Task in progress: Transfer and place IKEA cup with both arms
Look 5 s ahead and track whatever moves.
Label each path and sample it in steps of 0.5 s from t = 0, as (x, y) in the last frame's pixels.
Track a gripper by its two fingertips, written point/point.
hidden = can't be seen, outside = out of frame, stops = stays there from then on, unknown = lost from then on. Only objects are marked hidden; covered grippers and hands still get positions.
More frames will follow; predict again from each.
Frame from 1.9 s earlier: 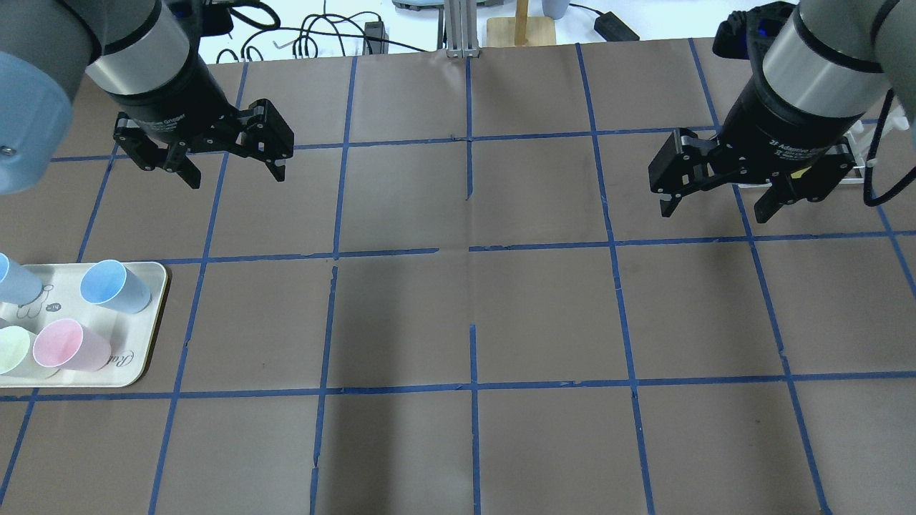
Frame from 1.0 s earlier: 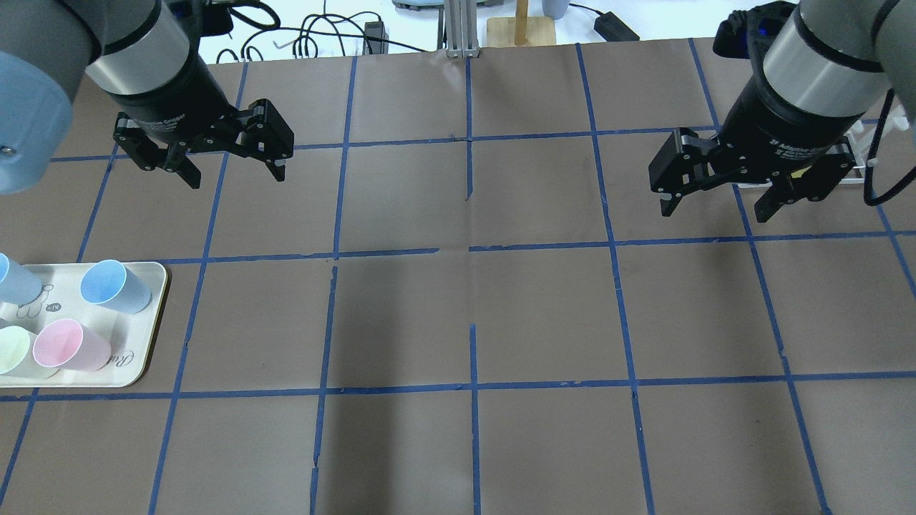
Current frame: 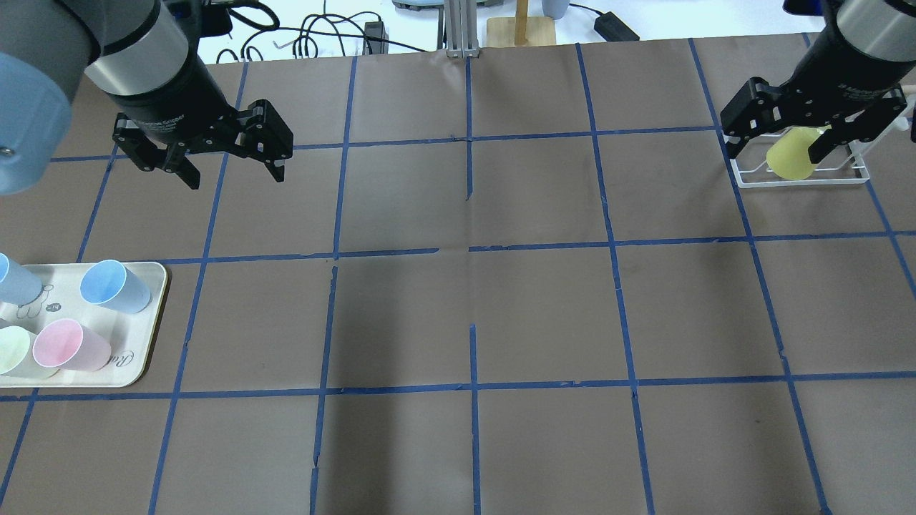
robot's right gripper: (731, 153)/(809, 158) (767, 148)/(837, 150) (792, 147)/(853, 136) (795, 145)/(850, 127) (801, 144)/(856, 130) (794, 138)/(851, 132) (780, 138)/(834, 133) (782, 131)/(836, 126) (778, 134)/(828, 129) (784, 135)/(822, 132) (802, 119)/(841, 116)

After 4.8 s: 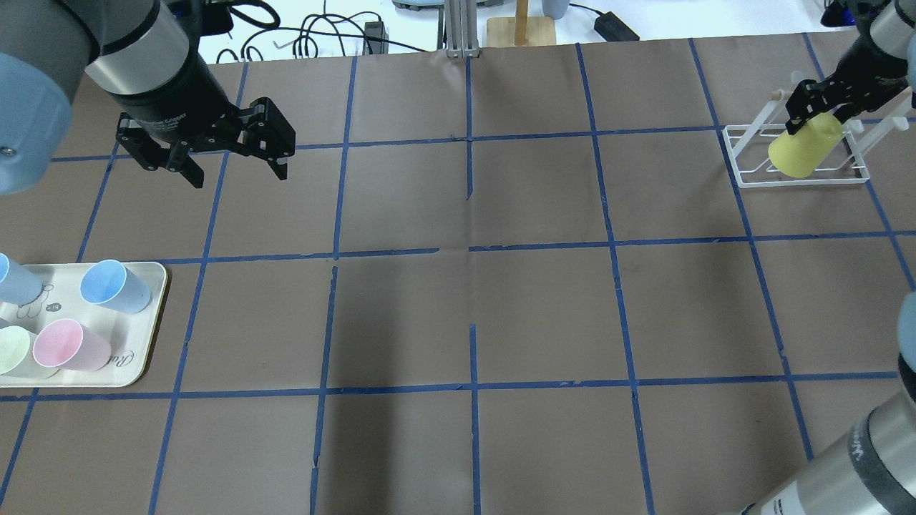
yellow plastic cup: (806, 145) (816, 127) (815, 109) (676, 99) (623, 110) (562, 117) (516, 116) (507, 119) (503, 120) stops
robot's left gripper: (204, 181)/(281, 173) (203, 180)/(280, 173) (208, 180)/(284, 171) (244, 185)/(312, 161) (323, 173)/(362, 113) (382, 115)/(393, 30) (447, 141)/(460, 65) (464, 136)/(473, 59) (468, 129)/(478, 58) (475, 127)/(484, 63) (484, 117)/(491, 76)
robot's right gripper: (793, 128)/(830, 125) (823, 103)/(863, 99) (792, 85)/(831, 85) (673, 64)/(695, 83) (614, 67)/(616, 97) (562, 84)/(560, 121) (529, 78)/(528, 120) (523, 80)/(523, 122) (515, 80)/(515, 123) stops

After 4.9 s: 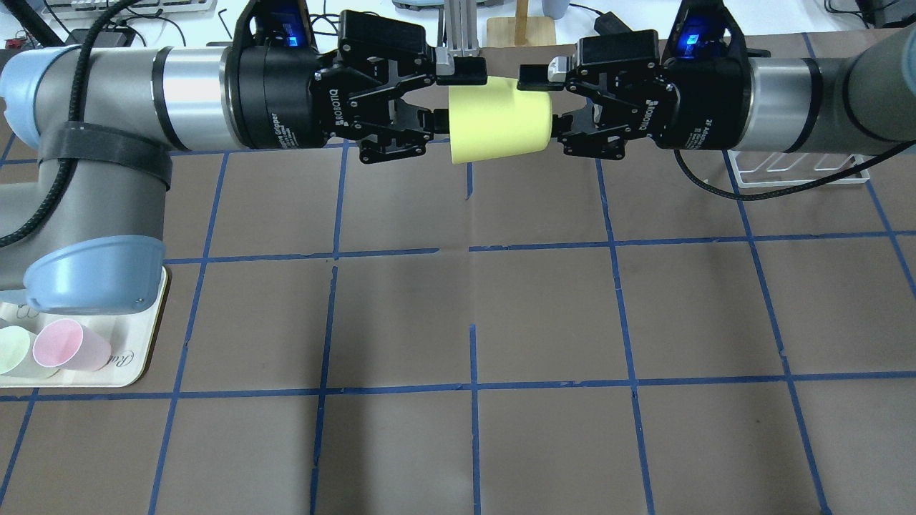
yellow plastic cup: (499, 120) (499, 122) (500, 123) (494, 130) (431, 158) (305, 195) (138, 241) (10, 268) (2, 265) (25, 275) (52, 288)
robot's left gripper: (483, 119)/(491, 74) (490, 103)/(492, 90) (491, 96)/(491, 94) (489, 102)/(490, 100) (445, 132)/(446, 130) (328, 183)/(330, 182) (158, 232)/(160, 232) (7, 266)/(9, 266) outside (21, 270)/(22, 270) (37, 280)/(43, 281)
robot's right gripper: (515, 78)/(515, 122) (515, 78)/(515, 122) (518, 65)/(517, 120) (541, 43)/(537, 119) (617, 61)/(613, 133) (647, 117)/(668, 175) (675, 167)/(735, 207) (668, 195)/(748, 213) (672, 211)/(755, 221) (675, 205)/(759, 214) (661, 195)/(743, 206)

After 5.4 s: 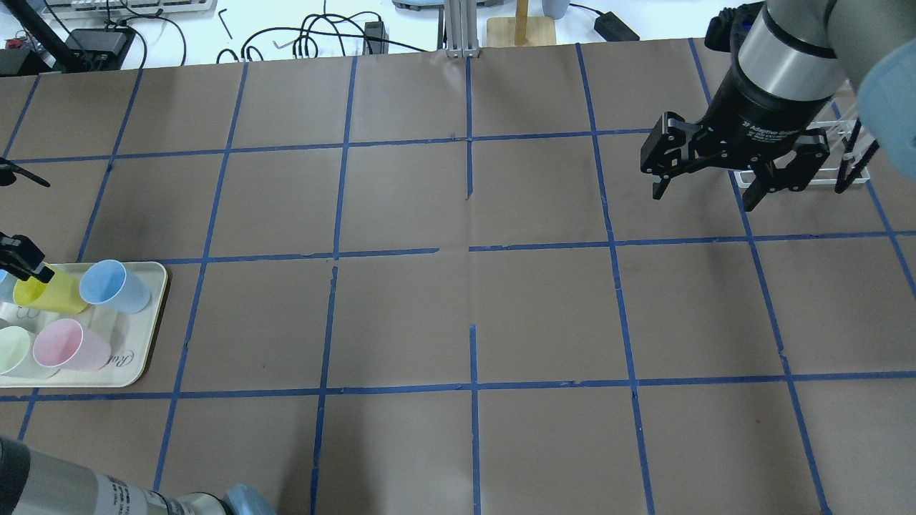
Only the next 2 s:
robot's left gripper: (20, 274)/(42, 276) (2, 225)/(46, 224) (114, 178)/(176, 171) (183, 185)/(258, 177) (200, 179)/(274, 170)

